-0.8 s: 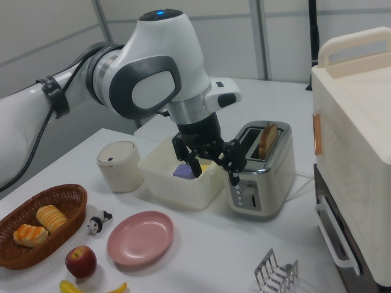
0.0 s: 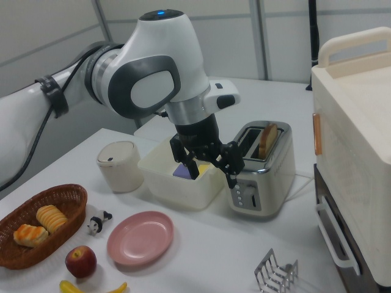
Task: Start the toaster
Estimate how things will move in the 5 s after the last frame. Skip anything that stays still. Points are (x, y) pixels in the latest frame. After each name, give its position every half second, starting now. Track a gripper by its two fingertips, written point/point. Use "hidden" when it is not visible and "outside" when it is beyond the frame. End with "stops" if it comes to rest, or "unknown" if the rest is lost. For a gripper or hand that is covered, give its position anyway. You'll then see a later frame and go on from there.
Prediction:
gripper: (233, 185)/(199, 177) (232, 185)/(198, 178) (231, 185)/(196, 178) (231, 185)/(196, 178) (229, 186)/(198, 180) (214, 187)/(214, 187) (219, 182)/(219, 182) (236, 172)/(236, 172) (247, 180)/(246, 180) (247, 190)/(246, 190) (251, 197)/(251, 197)

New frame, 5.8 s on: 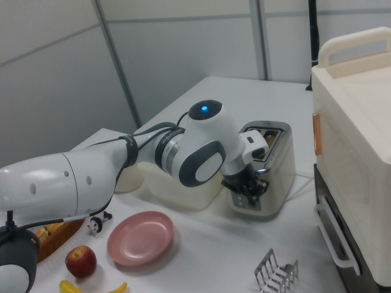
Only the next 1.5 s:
toaster lever: (251, 206) (251, 201) (250, 196) (250, 192)
slice of bread: (267, 155) (268, 151) (268, 148) (269, 145)
gripper: (255, 201)/(255, 201) (250, 173)/(243, 172) (244, 175)/(219, 170) (240, 185)/(206, 178)

